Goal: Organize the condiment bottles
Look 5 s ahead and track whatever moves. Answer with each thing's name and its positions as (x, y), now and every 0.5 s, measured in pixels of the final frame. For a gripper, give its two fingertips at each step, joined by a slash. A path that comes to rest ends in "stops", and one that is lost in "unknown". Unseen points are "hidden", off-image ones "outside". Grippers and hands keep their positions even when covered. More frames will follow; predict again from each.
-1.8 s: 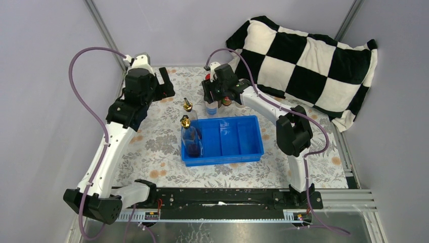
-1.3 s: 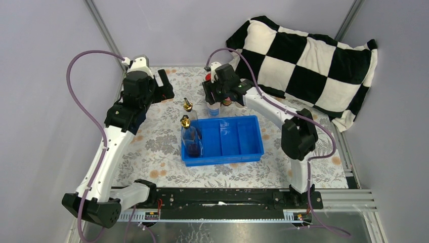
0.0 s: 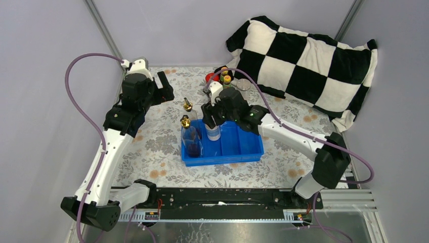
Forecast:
clear shaker jar with silver lid: (242, 93) hidden hidden (242, 95) (242, 95) (242, 95) (243, 96) (244, 99) (237, 122) (221, 139) (213, 141)
robot's right gripper: (204, 120)/(213, 112) (201, 121)/(210, 114) (203, 124)/(216, 113) (234, 86)/(251, 81) (240, 86)/(257, 83) (235, 85)/(251, 82) (236, 88)/(248, 85) (238, 95)/(251, 91) (238, 110)/(252, 103) (216, 143)/(227, 132) (205, 139)/(215, 128)

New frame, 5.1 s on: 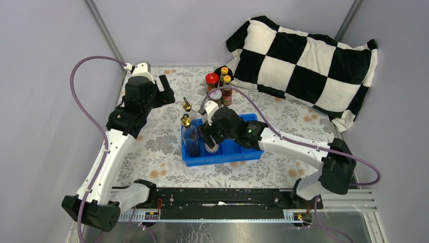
red-labelled sauce bottle: (227, 91) (227, 91) (227, 91) (227, 91) (227, 91) (227, 91) (230, 93) (234, 90) (235, 94) (229, 108) (227, 117)
robot's right gripper: (204, 139)/(214, 128) (201, 139)/(214, 126) (233, 85)/(250, 80) (224, 89)/(237, 84) (219, 83)/(231, 78) (223, 82)/(229, 80) (225, 83)/(231, 81) (231, 78)/(237, 75) (236, 84)/(242, 81) (227, 104)/(232, 101) (223, 107)/(228, 103)

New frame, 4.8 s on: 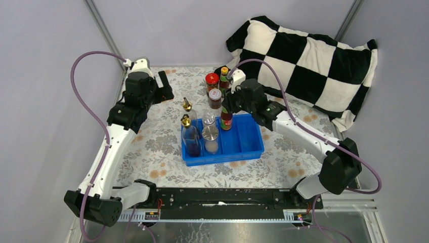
red-labelled sauce bottle: (227, 116) (228, 119) (230, 122) stops
green-labelled sauce bottle: (224, 83) (224, 83) (224, 83) (224, 83) (224, 83) (224, 83) (225, 83) (227, 83) (233, 79) (239, 86) (238, 100)
robot's right gripper: (223, 103)/(228, 100) (223, 108)/(229, 105) (222, 108)/(229, 104) (220, 106)/(231, 99) (219, 74)/(232, 68) (220, 75)/(232, 70) (223, 70)/(230, 67) (223, 69)/(229, 67) (231, 69)/(237, 67) (241, 64)/(248, 61) (235, 88)/(242, 84)

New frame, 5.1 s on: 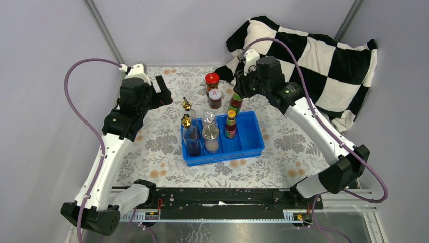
red-labelled sauce bottle: (231, 125) (231, 126) (231, 126) (231, 126) (231, 127) (231, 127) (231, 127) (233, 131) stops
green-labelled sauce bottle: (237, 101) (233, 103) (231, 106) (229, 109) (229, 109) (230, 109) (232, 108) (235, 111) (231, 114) (229, 117) (229, 119)
robot's right gripper: (234, 89)/(241, 85) (230, 94)/(236, 91) (225, 96)/(231, 92) (227, 98)/(233, 94) (229, 100)/(235, 96) (230, 100)/(236, 96) (231, 100)/(238, 96) (233, 103)/(239, 99) (232, 104)/(238, 100) (228, 110)/(234, 105) (225, 108)/(231, 104)

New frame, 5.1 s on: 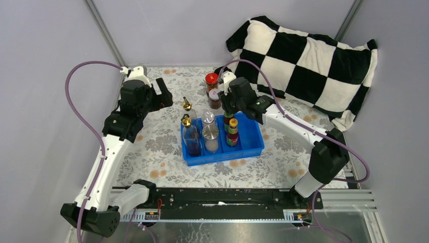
red-lidded jar: (212, 84) (212, 84) (212, 84) (212, 84) (212, 84) (212, 84) (220, 79) (228, 75) (249, 80) (261, 111) (249, 133)
robot's right gripper: (224, 107)/(230, 103) (220, 108)/(232, 101) (217, 72)/(230, 66) (212, 89)/(225, 81) (206, 87)/(217, 79) (205, 85)/(214, 78) (206, 83)/(215, 77) (216, 76)/(227, 71) (242, 63)/(257, 59) (259, 104)/(274, 101) (239, 128)/(252, 121)

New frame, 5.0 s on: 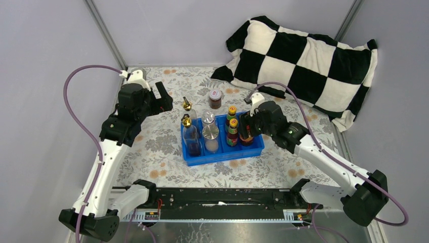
small white-lidded jar: (215, 99) (215, 99) (215, 99) (215, 99) (215, 99) (215, 99) (215, 99) (215, 99) (215, 99) (217, 99) (230, 91)
robot's left gripper: (151, 103)/(171, 98) (152, 104)/(172, 100) (152, 104)/(172, 100) (153, 105)/(172, 101) (153, 106)/(173, 102) (152, 104)/(171, 99) (137, 104)/(151, 93) (139, 107)/(153, 96) stops
robot's right gripper: (238, 128)/(251, 122) (242, 129)/(255, 123) (241, 130)/(254, 125) (242, 128)/(257, 121) (234, 84)/(254, 79) (219, 65)/(236, 59) (214, 89)/(228, 83) (211, 94)/(224, 86) (204, 101)/(214, 94) (209, 100)/(218, 94) (224, 85)/(235, 79)

